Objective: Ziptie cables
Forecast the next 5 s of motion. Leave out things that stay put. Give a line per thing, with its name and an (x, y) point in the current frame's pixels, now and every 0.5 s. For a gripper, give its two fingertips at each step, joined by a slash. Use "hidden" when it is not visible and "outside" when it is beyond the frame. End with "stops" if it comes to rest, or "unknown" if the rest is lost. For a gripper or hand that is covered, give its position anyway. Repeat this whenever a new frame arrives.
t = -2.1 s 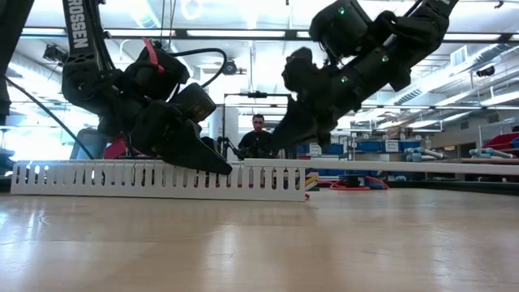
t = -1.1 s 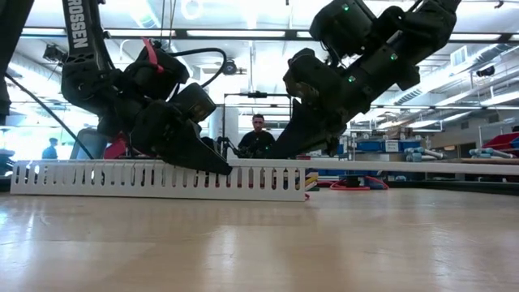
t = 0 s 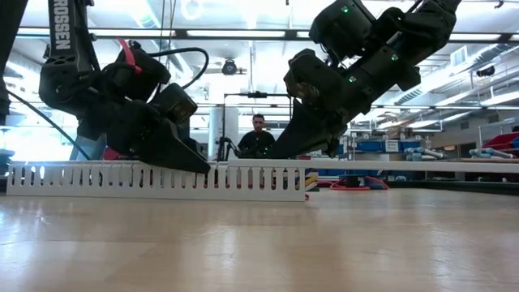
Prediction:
white slotted cable duct: (157, 181) (157, 181) (158, 180) (158, 180) (159, 181) (159, 181) (162, 181) (166, 180) (170, 180) (174, 180) (188, 178)
long white duct cover: (375, 165) (370, 165) (364, 165) (363, 165) (363, 165) (363, 165) (364, 165) (366, 165) (368, 165) (371, 165) (385, 165)
multicoloured wire bundle: (207, 182) (207, 182) (207, 182) (207, 182) (207, 182) (208, 182) (211, 182) (215, 182) (219, 182) (222, 182) (237, 180)
robot's left gripper: (221, 178)/(208, 171) (221, 177)/(212, 172) (222, 176)/(213, 171) (222, 176)/(212, 171) (209, 165)/(197, 157) (197, 173)/(183, 166) (202, 179)/(189, 174) (209, 176)/(198, 171) (209, 175)/(199, 171) (213, 173)/(203, 168) (226, 171)/(218, 166)
robot's right gripper: (273, 161)/(273, 161) (263, 142)/(263, 142) (285, 164)/(285, 164) (274, 164)/(274, 164) (275, 166)/(275, 166) (275, 165)/(275, 165) (274, 164)/(274, 164) (252, 149)/(252, 149) (275, 165)/(275, 165) (259, 157)/(259, 157) (264, 131)/(264, 131)

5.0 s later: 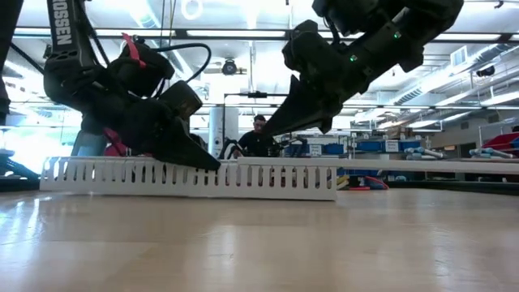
white slotted cable duct: (188, 178) (195, 179) (202, 180) (208, 181) (208, 180) (207, 180) (207, 180) (201, 180) stops
long white duct cover: (385, 165) (391, 164) (396, 164) (401, 164) (392, 164) (384, 165) (386, 165) (386, 165) (386, 165) (386, 165) (375, 165)
multicoloured wire bundle: (237, 180) (244, 181) (251, 182) (259, 182) (258, 182) (257, 182) (257, 182) (253, 182) stops
robot's left gripper: (226, 171)/(218, 166) (237, 166)/(229, 161) (240, 172)/(232, 169) (251, 178)/(245, 177) (250, 178)/(246, 177) (249, 179)/(245, 178) (251, 177)/(246, 174) (236, 175)/(228, 171) (224, 178)/(217, 170) (224, 177)/(221, 175) (224, 177)/(221, 175)
robot's right gripper: (264, 131)/(264, 131) (272, 142)/(272, 142) (273, 143)/(273, 143) (276, 146)/(276, 146) (295, 140)/(295, 140) (283, 173)/(283, 173) (284, 165)/(284, 165) (286, 167)/(286, 167) (284, 166)/(284, 166) (284, 166)/(284, 166) (314, 140)/(314, 140)

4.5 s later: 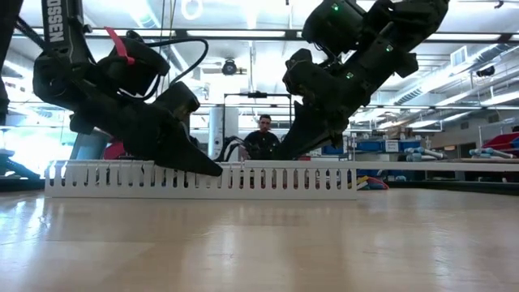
long white duct cover: (386, 165) (375, 165) (364, 165) (362, 165) (362, 165) (362, 165) (362, 165) (355, 165) (341, 165) stops
robot's left gripper: (224, 177)/(221, 175) (224, 177)/(221, 175) (224, 177)/(221, 175) (225, 176)/(221, 174) (214, 177)/(208, 174) (208, 181)/(202, 179) (208, 181)/(202, 179) (209, 180)/(204, 178) (210, 179)/(205, 176) (210, 175)/(205, 172) (183, 176)/(174, 170)
robot's right gripper: (284, 166)/(284, 166) (314, 140)/(314, 140) (284, 168)/(284, 168) (286, 166)/(286, 166) (288, 167)/(288, 167) (288, 167)/(288, 167) (300, 140)/(300, 140) (322, 161)/(322, 161) (277, 159)/(277, 159) (283, 165)/(283, 165) (284, 166)/(284, 166)

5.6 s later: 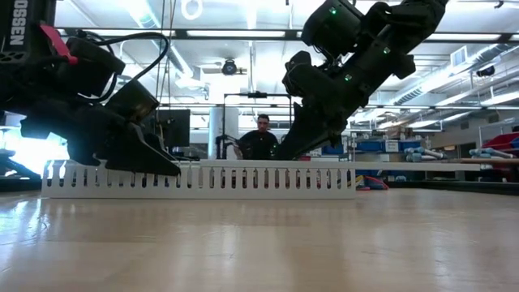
white slotted cable duct: (200, 180) (200, 180) (199, 179) (199, 179) (197, 179) (192, 179) (187, 179) (190, 179) (193, 179) (195, 179) (200, 180)
long white duct cover: (340, 165) (341, 165) (326, 165) (318, 165) (316, 165) (310, 165) (305, 165) (305, 165) (304, 165) (304, 165) (308, 165)
multicoloured wire bundle: (249, 182) (250, 182) (248, 182) (248, 181) (246, 182) (241, 182) (236, 182) (239, 182) (242, 182) (245, 182) (249, 182)
robot's left gripper: (186, 179)/(176, 179) (184, 182)/(175, 183) (185, 179)/(177, 178) (188, 178)/(181, 175) (183, 178)/(175, 177) (166, 176)/(157, 175) (162, 181)/(152, 181) (162, 180)/(153, 181) (163, 178)/(154, 178) (179, 176)/(169, 176) (178, 175)/(167, 174)
robot's right gripper: (284, 166)/(284, 166) (311, 133)/(311, 133) (281, 167)/(281, 167) (278, 166)/(278, 166) (281, 167)/(281, 167) (282, 169)/(282, 169) (282, 169)/(282, 169) (303, 134)/(303, 134) (265, 167)/(265, 167) (268, 157)/(268, 157) (270, 159)/(270, 159)

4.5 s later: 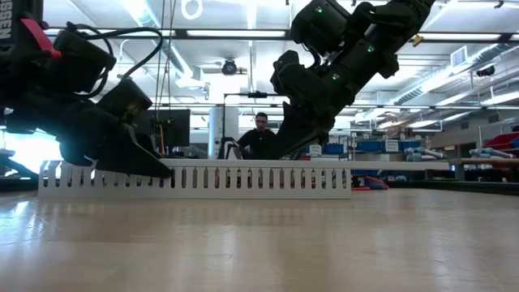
white slotted cable duct: (195, 179) (200, 180) (204, 180) (207, 180) (207, 180) (207, 180) (212, 180) (270, 180) (308, 180) (313, 181) (319, 181)
long white duct cover: (304, 165) (308, 165) (313, 165) (315, 165) (315, 165) (315, 165) (321, 163) (367, 163) (397, 163) stops
multicoloured wire bundle: (245, 182) (249, 182) (253, 182) (255, 182) (255, 182) (255, 182) (260, 181) (313, 181) (348, 182) (353, 182) (357, 182)
robot's left gripper: (179, 176)/(169, 176) (178, 175)/(167, 174) (156, 179)/(144, 177) (156, 179)/(144, 176) (156, 178)/(145, 174) (155, 180)/(145, 175) (160, 173)/(150, 167) (197, 138)/(188, 134) (199, 138)/(189, 141) (204, 149)/(193, 155) (205, 152)/(194, 160)
robot's right gripper: (268, 157)/(268, 157) (270, 159)/(270, 159) (281, 166)/(281, 166) (265, 129)/(265, 130) (251, 112)/(256, 125) (251, 173)/(252, 167) (269, 197)/(268, 191) (320, 201)/(315, 197) (362, 183)/(355, 183) (359, 184)/(349, 185) (348, 179)/(338, 180)

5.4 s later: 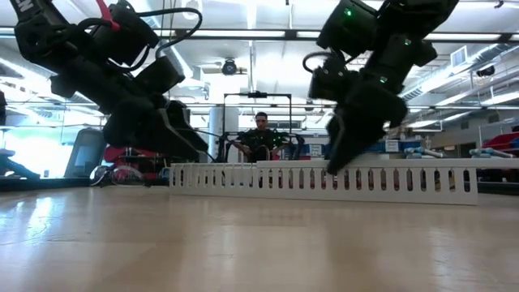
white slotted cable duct: (319, 181) (324, 182) (328, 182) (332, 182) (336, 181) (340, 181) (348, 181) stops
long white duct cover: (401, 163) (402, 163) (403, 163) (406, 163) (413, 163) (418, 164) (420, 163) stops
multicoloured wire bundle: (357, 182) (360, 182) (362, 182) (367, 182) (373, 182) (378, 182) (385, 182) stops
robot's left gripper: (207, 149)/(198, 156) (212, 149)/(201, 158) (242, 159)/(230, 175) (253, 173)/(243, 186) (251, 177)/(244, 185) (249, 176)/(242, 184) (249, 175)/(243, 184) (259, 169)/(252, 175) (269, 181)/(260, 185) (275, 178)/(266, 180) (273, 179)/(266, 181)
robot's right gripper: (331, 172)/(324, 173) (303, 152)/(300, 156) (304, 153)/(303, 158) (306, 152)/(304, 158) (312, 157)/(311, 162) (315, 127)/(319, 136) (328, 142)/(333, 152) (317, 132)/(321, 140) stops

